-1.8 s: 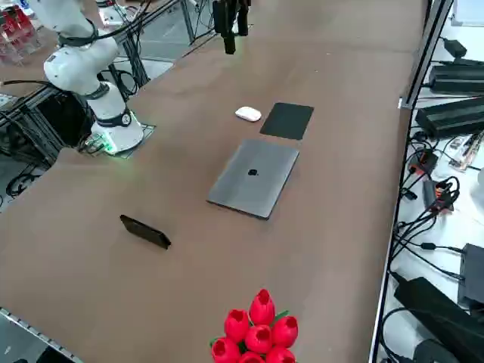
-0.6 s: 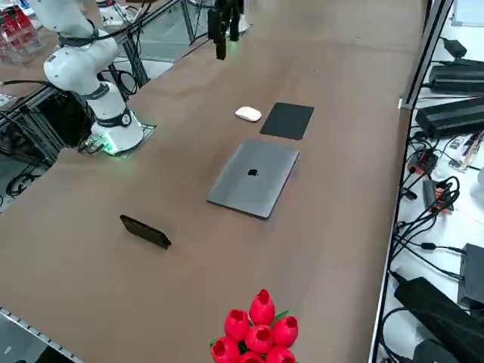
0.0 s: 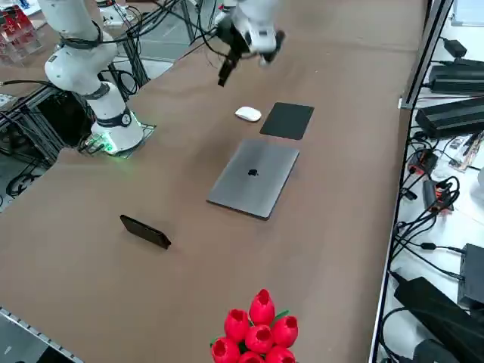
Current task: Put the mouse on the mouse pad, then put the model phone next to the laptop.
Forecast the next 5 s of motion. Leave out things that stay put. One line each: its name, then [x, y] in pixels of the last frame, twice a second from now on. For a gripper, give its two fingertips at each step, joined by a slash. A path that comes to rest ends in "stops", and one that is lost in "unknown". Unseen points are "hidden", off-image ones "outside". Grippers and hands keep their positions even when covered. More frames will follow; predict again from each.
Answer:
gripper: [221, 84]/[233, 65] [243, 97]/[259, 84] [245, 102]/[262, 92] [241, 110]/[257, 99] [239, 113]/[254, 102] [239, 114]/[253, 102] [239, 116]/[253, 105] [239, 118]/[253, 106] [240, 119]/[254, 108] [241, 120]/[255, 108] [243, 123]/[256, 113]

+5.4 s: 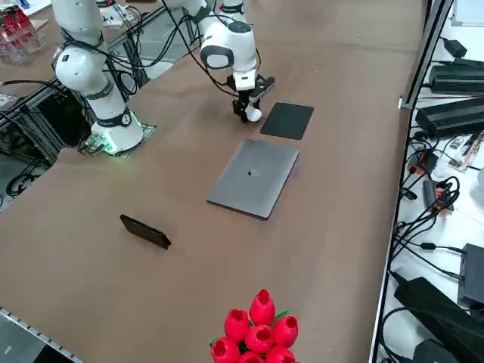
white computer mouse: [250, 113] [259, 103] [269, 105] [281, 111] [288, 115] [291, 115] stops
gripper: [245, 121]/[257, 112] [253, 111]/[264, 102] [274, 115]/[282, 105] [285, 123]/[291, 113] [286, 122]/[291, 112] [291, 124]/[296, 114] [292, 123]/[298, 110] [298, 101]/[307, 86] [284, 85]/[299, 68] [250, 73]/[269, 54] [234, 61]/[250, 43]

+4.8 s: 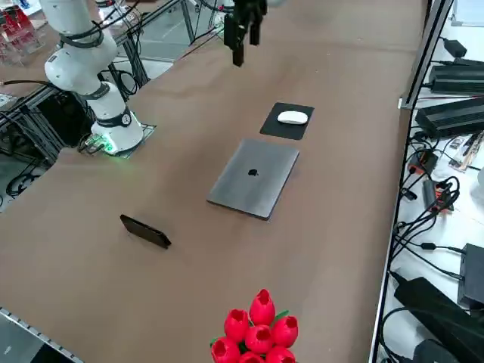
dark green model phone: [145, 231] [145, 231] [145, 231] [145, 231] [145, 231] [145, 232] [144, 233] [172, 216] [200, 199] [212, 195] [219, 197]
gripper: [237, 64]/[254, 44] [224, 79]/[241, 63] [174, 156]/[199, 138] [134, 226]/[158, 203] [130, 232]/[152, 211] [126, 242]/[147, 221] [134, 240]/[143, 230] [151, 231]/[155, 227] [193, 204]/[196, 200] [213, 196]/[214, 191] [214, 201]/[215, 196]

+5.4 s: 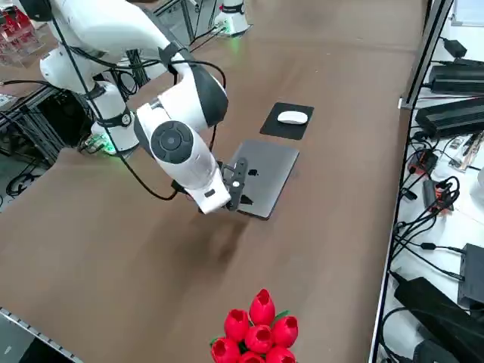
dark green model phone: [225, 198] [227, 205] [230, 211] [233, 218] [231, 221] [230, 223] stops
gripper: [219, 200]/[220, 194] [225, 208]/[226, 203] [230, 215]/[231, 210] [232, 211]/[233, 205] [230, 209]/[231, 204] [228, 211]/[229, 206] [227, 212]/[228, 207] [225, 215]/[227, 207] [222, 225]/[227, 201] [202, 242]/[211, 211] [217, 199]/[232, 168]

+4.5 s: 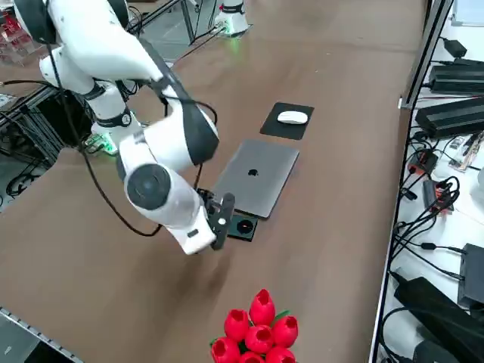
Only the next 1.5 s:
gripper: [202, 242]/[211, 211] [217, 199]/[232, 168] [235, 105]/[253, 83] [228, 63]/[242, 46]

